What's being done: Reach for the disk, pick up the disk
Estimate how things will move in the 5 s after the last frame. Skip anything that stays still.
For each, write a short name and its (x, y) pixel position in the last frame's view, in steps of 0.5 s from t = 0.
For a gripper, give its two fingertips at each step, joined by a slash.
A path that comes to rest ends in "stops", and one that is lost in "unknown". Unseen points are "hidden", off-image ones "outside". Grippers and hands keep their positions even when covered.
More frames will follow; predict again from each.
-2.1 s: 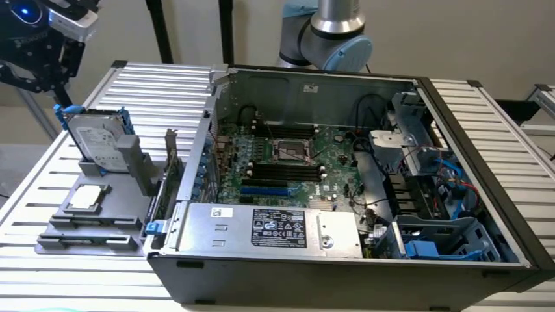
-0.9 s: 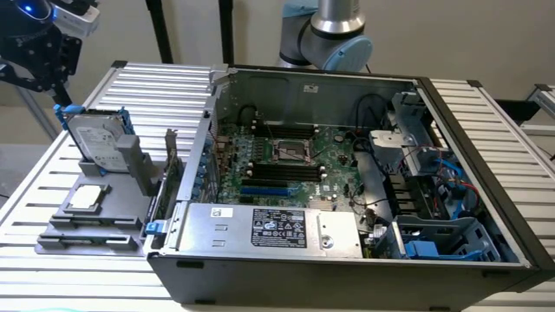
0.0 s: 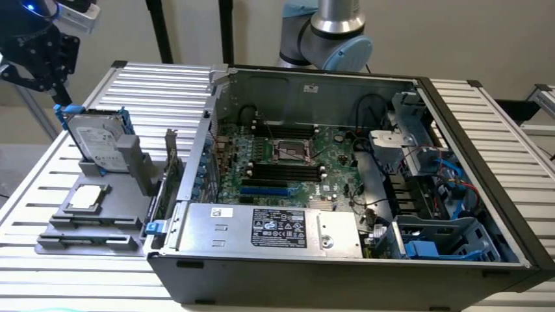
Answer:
black robot gripper: (63, 107)/(68, 105) (63, 106)/(68, 104) (63, 105)/(68, 104) (63, 105)/(68, 103) (63, 104)/(68, 102) (64, 103)/(68, 101) (64, 103)/(68, 101) (64, 104)/(68, 100) (64, 109)/(72, 100) (64, 113)/(75, 99) (64, 118)/(79, 98)

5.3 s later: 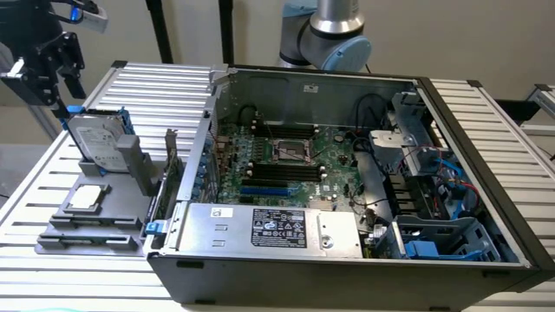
black robot gripper: (64, 120)/(81, 98) (67, 124)/(84, 103) (69, 128)/(87, 107) (71, 131)/(89, 112) (72, 135)/(90, 115) (73, 136)/(91, 116) (74, 137)/(91, 117) (75, 137)/(91, 118) (75, 138)/(91, 120) (77, 136)/(89, 122) (78, 135)/(86, 124)

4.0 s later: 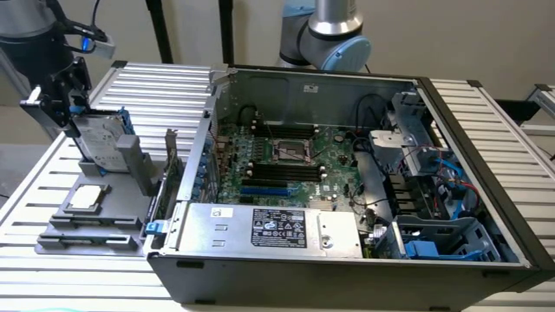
hard disk in blue caddy: (101, 140) (101, 140) (101, 140) (101, 140) (101, 140) (101, 140) (101, 138) (100, 137) (100, 135) (96, 128) (92, 120)
black robot gripper: (75, 138)/(91, 120) (77, 136)/(89, 122) (78, 135)/(86, 124) (79, 133)/(84, 127) (79, 133)/(84, 127) (79, 133)/(84, 126) (77, 131)/(83, 124) (76, 129)/(81, 122) (75, 127)/(80, 120) (71, 119)/(76, 112) (65, 109)/(70, 102)

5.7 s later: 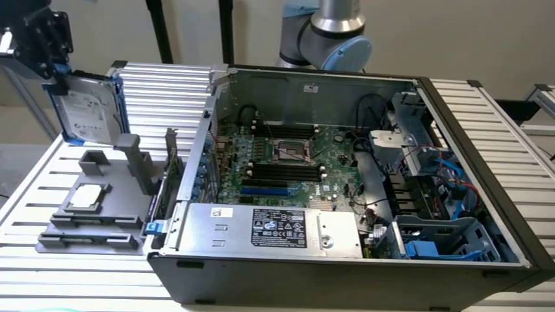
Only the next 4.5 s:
hard disk in blue caddy: (88, 108) (89, 98) (94, 87) (103, 75) (114, 64) (127, 54) (139, 44) (152, 35) (167, 29) (183, 30)
black robot gripper: (60, 95)/(65, 88) (60, 83)/(65, 76) (63, 70)/(68, 63) (73, 57)/(78, 50) (84, 43)/(88, 37) (97, 30)/(101, 24) (110, 17)/(114, 11) (121, 7)/(124, 1) outside outside

